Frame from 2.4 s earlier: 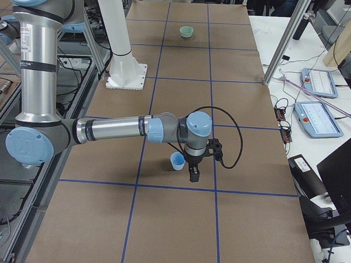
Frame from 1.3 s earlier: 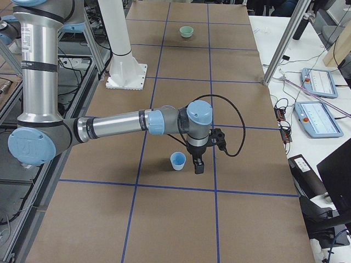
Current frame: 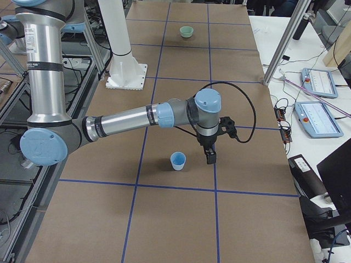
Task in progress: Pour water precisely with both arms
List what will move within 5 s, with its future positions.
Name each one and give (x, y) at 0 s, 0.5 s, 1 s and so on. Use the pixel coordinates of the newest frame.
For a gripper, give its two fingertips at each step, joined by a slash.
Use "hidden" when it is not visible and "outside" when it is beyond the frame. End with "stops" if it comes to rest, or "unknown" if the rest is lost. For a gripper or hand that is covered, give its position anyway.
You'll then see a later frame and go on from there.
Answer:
pale green bowl: (186, 32) (186, 32) (186, 32) (186, 32) (186, 32) (187, 33) (191, 36) (195, 39) (196, 52) (195, 69) (195, 74)
robot's left gripper: outside (201, 4)/(199, 7) (193, 15)/(192, 19) (190, 23)/(190, 27) (189, 26)/(188, 30) (188, 30)/(187, 31) (188, 32)/(188, 32) (195, 36)/(195, 36) (196, 49)/(196, 49) (195, 66)/(195, 66) (196, 72)/(196, 72)

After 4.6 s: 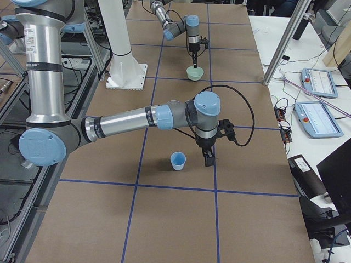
robot's left gripper: (195, 69)/(195, 69) (196, 71)/(196, 72) (201, 54)/(200, 60) (209, 27)/(205, 33) (214, 6)/(209, 11) outside/(210, 0) stops
robot's right gripper: (202, 147)/(208, 165) (203, 147)/(209, 164) (204, 141)/(209, 159) (202, 117)/(202, 132) (194, 105)/(191, 117) (188, 114)/(181, 124) (183, 129)/(173, 138) (180, 142)/(169, 151) (180, 150)/(168, 158) (180, 156)/(168, 164) (183, 160)/(170, 168)

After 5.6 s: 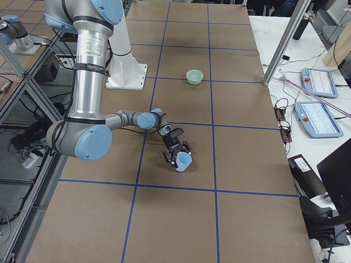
light blue cup: (183, 162) (184, 162) (188, 160) (196, 153) (202, 134) (205, 115) (204, 97) (199, 89) (193, 83) (187, 76) (186, 74)
robot's left gripper: outside outside outside/(208, 0) outside/(205, 1) outside outside outside outside outside outside outside
robot's right gripper: (191, 161)/(178, 168) (192, 164)/(180, 171) (195, 165)/(185, 171) (203, 155)/(195, 162) (209, 135)/(205, 143) (210, 113)/(209, 121) (206, 94)/(209, 101) (196, 85)/(202, 90) (188, 77)/(194, 82) (185, 73)/(191, 78) (185, 74)/(191, 78)

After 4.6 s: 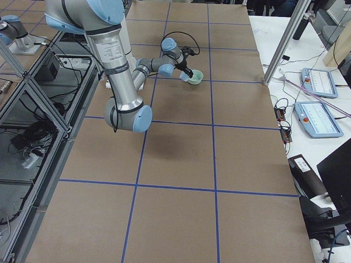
light blue cup: (186, 75) (186, 74) (185, 73) (185, 73) (185, 73) (185, 73) (185, 72) (186, 69) (189, 63) (195, 61) (200, 70)
robot's right gripper: (185, 73)/(191, 78) (185, 74)/(191, 78) (185, 72)/(191, 76) (185, 72)/(191, 75) (185, 72)/(191, 76) (184, 72)/(190, 76) (184, 71)/(190, 75) (185, 68)/(191, 72) (188, 63)/(192, 69) (197, 58)/(198, 66) (205, 67)/(205, 75)

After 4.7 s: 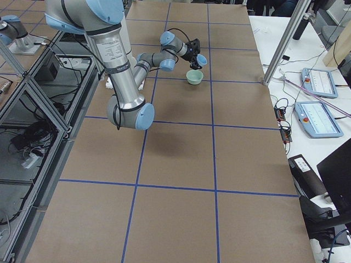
light blue cup: (199, 61) (201, 79) (204, 96) (204, 113) (203, 129) (202, 141) stops
robot's right gripper: (201, 60)/(201, 69) (209, 74)/(208, 83) (211, 92)/(209, 101) (208, 117)/(206, 126) (208, 136)/(205, 146) (207, 137)/(204, 149) (211, 136)/(207, 149) (216, 135)/(212, 147) (220, 129)/(217, 142) (224, 130)/(223, 143) (224, 138)/(226, 151)

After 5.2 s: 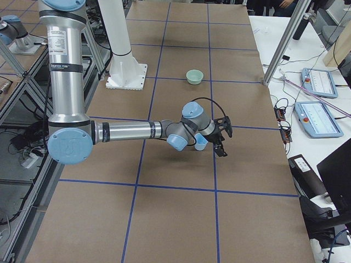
robot's left gripper: outside outside outside outside outside outside outside outside outside (210, 8)/(208, 11) (203, 29)/(202, 32)
robot's right gripper: (224, 141)/(226, 155) (218, 153)/(223, 169) (213, 155)/(219, 172) (207, 157)/(211, 176) (204, 166)/(207, 185) (203, 168)/(206, 186) stops

